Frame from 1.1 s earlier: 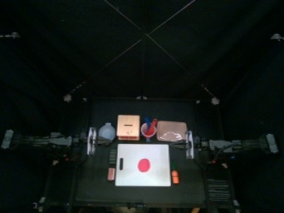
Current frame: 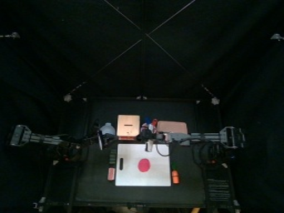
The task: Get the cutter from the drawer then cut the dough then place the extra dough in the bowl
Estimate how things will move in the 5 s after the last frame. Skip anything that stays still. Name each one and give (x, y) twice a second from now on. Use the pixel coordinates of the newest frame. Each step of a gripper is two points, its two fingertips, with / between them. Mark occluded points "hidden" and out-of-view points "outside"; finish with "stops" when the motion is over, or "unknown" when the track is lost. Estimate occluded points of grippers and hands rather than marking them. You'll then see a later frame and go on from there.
left gripper: (117, 138)/(117, 140) (114, 140)/(116, 141) (118, 141)/(122, 145) (120, 141)/(124, 145) (122, 141)/(126, 144) (124, 140)/(128, 143) (126, 139)/(129, 141) (127, 140)/(129, 141) (127, 140)/(129, 141) (127, 141)/(129, 142) (127, 144)/(129, 145)
right gripper: (137, 141)/(137, 139) (128, 133)/(128, 131) stops

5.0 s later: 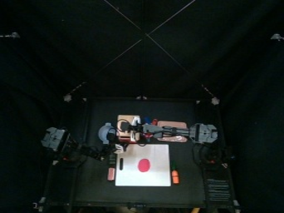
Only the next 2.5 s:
wooden drawer with red front: (129, 134) (129, 136) (128, 138) (128, 139) stops
left gripper: (127, 144)/(129, 145) (127, 145)/(129, 146) (127, 147)/(129, 148) (128, 148)/(130, 149) stops

